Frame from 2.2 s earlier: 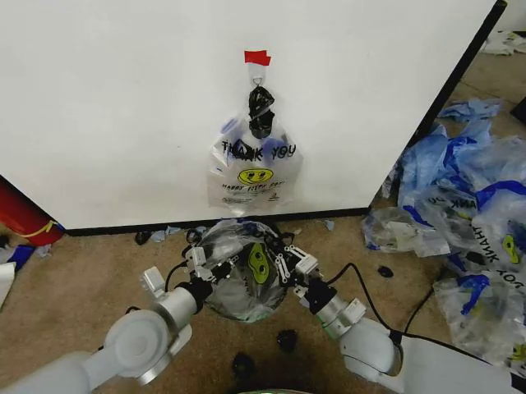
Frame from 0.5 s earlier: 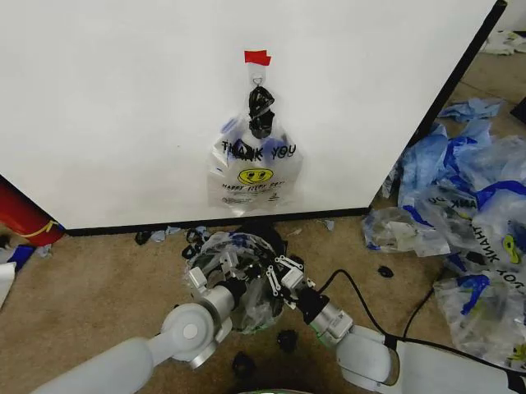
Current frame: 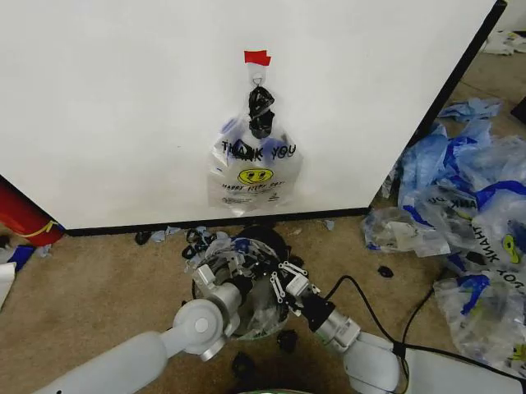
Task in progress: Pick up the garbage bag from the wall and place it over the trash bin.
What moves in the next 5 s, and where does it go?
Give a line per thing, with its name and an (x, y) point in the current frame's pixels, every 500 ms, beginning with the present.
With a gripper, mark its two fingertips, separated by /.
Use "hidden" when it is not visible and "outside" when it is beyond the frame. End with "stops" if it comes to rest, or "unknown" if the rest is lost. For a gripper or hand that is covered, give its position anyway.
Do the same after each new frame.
translucent smiley garbage bag: (238, 287) (245, 288) (248, 286) (250, 278) (251, 264) (248, 276) (249, 283) (248, 292) (248, 293) (251, 290) (263, 277)
black round trash bin: (241, 281) (247, 280) (252, 278) (251, 274) (252, 260) (250, 271) (251, 278) (249, 286) (250, 288) (254, 285) (265, 275)
robot's right gripper: (260, 254)/(260, 254) (265, 258)/(264, 259) (266, 261)/(266, 261) (276, 243)/(275, 243) (276, 228)/(276, 228) (272, 241)/(272, 241) (274, 247)/(274, 248) (267, 260)/(267, 260) (264, 265)/(263, 266) (273, 256)/(273, 256) (288, 246)/(287, 246)

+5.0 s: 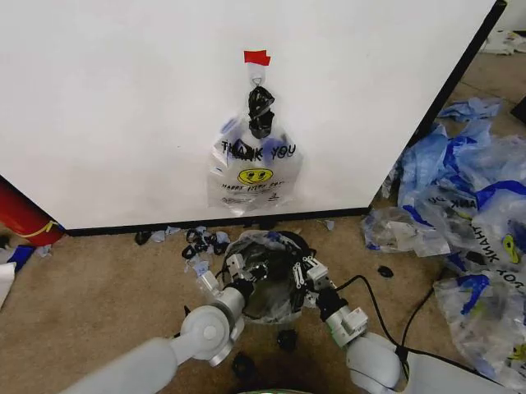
translucent smiley garbage bag: (263, 277) (257, 271) (240, 286) (240, 290) (241, 288) (243, 286) stops
black round trash bin: (265, 275) (259, 268) (243, 280) (242, 284) (243, 283) stops
robot's left gripper: (271, 257)/(271, 257) (253, 243)/(254, 243) (223, 210)/(223, 210) (223, 212)/(223, 212) (223, 214)/(223, 214) (224, 214)/(224, 214) (226, 218)/(226, 218) (228, 221)/(228, 221) (220, 208)/(220, 208) (198, 194)/(201, 193) (148, 183)/(171, 181)
robot's right gripper: (288, 246)/(287, 246) (292, 241)/(292, 241) (276, 258)/(275, 258) (280, 265)/(280, 265) (286, 263)/(275, 263) (298, 264)/(272, 264) (307, 268)/(280, 267) (306, 271)/(279, 270) (302, 219)/(277, 226) (482, 120)/(440, 119) outside/(479, 185)

